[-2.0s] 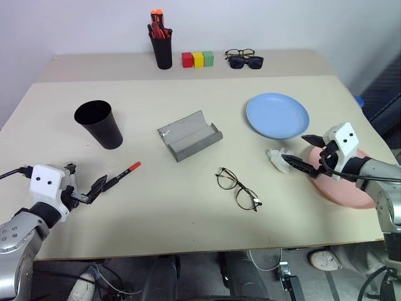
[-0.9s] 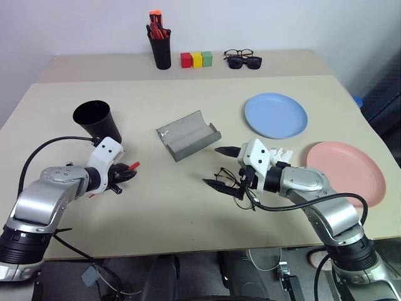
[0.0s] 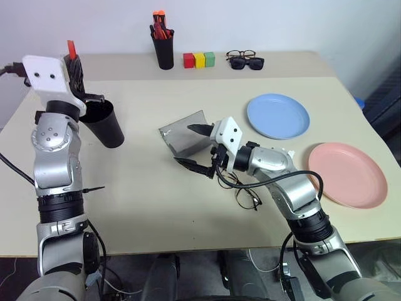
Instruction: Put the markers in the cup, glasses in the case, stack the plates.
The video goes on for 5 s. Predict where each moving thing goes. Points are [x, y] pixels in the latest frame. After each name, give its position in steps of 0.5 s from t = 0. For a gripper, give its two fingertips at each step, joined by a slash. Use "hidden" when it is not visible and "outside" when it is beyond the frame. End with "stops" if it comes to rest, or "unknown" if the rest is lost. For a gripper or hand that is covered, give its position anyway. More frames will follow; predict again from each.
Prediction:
red-capped marker: [77, 74] [108, 126] stops
black and white marker: hidden hidden [74, 180] [66, 175] hidden [68, 174] hidden hidden [78, 69] [84, 93] [91, 108]
left gripper: [78, 56]/[70, 55] [65, 74]/[30, 82] [81, 159]/[50, 162] [57, 156]/[50, 157] [56, 53]/[51, 54] [67, 149]/[41, 155] [62, 159]/[56, 160] [64, 102]/[58, 102] [76, 39]/[68, 39] [96, 74]/[87, 71] [143, 112]/[131, 103]
right gripper: [174, 157]/[187, 127] [174, 158]/[187, 127] [169, 166]/[182, 134] [170, 169]/[182, 136] [172, 167]/[184, 135] [172, 169]/[184, 137] [171, 169]/[183, 137] [170, 169]/[182, 137] [170, 168]/[182, 135] [175, 163]/[189, 133] [187, 160]/[202, 131]

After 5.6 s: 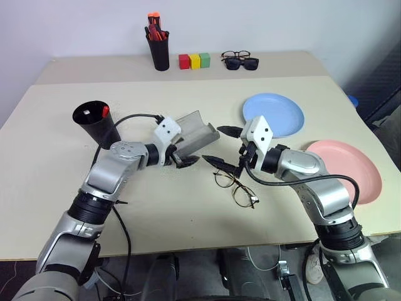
gray glasses case: [190, 136] [193, 140] [187, 159] [187, 159] [182, 161] [182, 161] [187, 161] [184, 161] [187, 171] [187, 171] [190, 178]
round thin-framed glasses: [239, 189] [239, 189] [239, 189] [239, 187] [195, 135] [186, 159] [189, 167] [185, 167] [189, 177] [189, 177] [191, 181]
left gripper: [200, 157]/[183, 140] [190, 161]/[183, 155] [179, 183]/[179, 164] [169, 179]/[163, 162] [143, 176]/[131, 163] [140, 172]/[127, 159] [159, 134]/[155, 130] [187, 132]/[184, 129] [182, 150]/[179, 146] [172, 144]/[169, 140] [178, 164]/[175, 160]
right gripper: [202, 156]/[217, 128] [207, 161]/[221, 134] [234, 189]/[244, 165] [240, 184]/[241, 180] [198, 133]/[199, 128] [188, 159]/[187, 154] [180, 166]/[185, 138] [217, 172]/[229, 147] [221, 170]/[234, 147] [217, 170]/[229, 146] [217, 168]/[231, 144]

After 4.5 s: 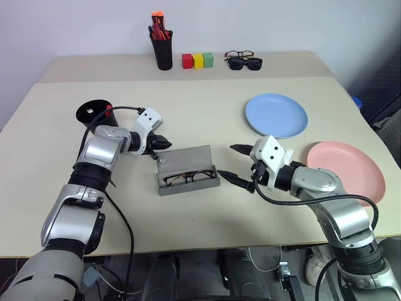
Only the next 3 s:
gray glasses case: [187, 171] [190, 178] [192, 184] stops
blue plate: [277, 116] [277, 116] [277, 116] [283, 114] [320, 130] [349, 164] [350, 174]
crumpled white tissue: [281, 159] [281, 159] [281, 159] [281, 159] [281, 159] [281, 159] [300, 149]
left gripper: [172, 144]/[169, 140] [178, 164]/[175, 160] [180, 167]/[177, 160] [182, 152]/[179, 145] [193, 158]/[189, 151] [199, 158]/[195, 151] [194, 155]/[189, 149]
right gripper: [217, 170]/[229, 146] [217, 168]/[231, 144] [235, 153]/[245, 135] [267, 133]/[269, 125] [300, 150]/[304, 143] [288, 171]/[304, 156] [290, 157]/[303, 147]

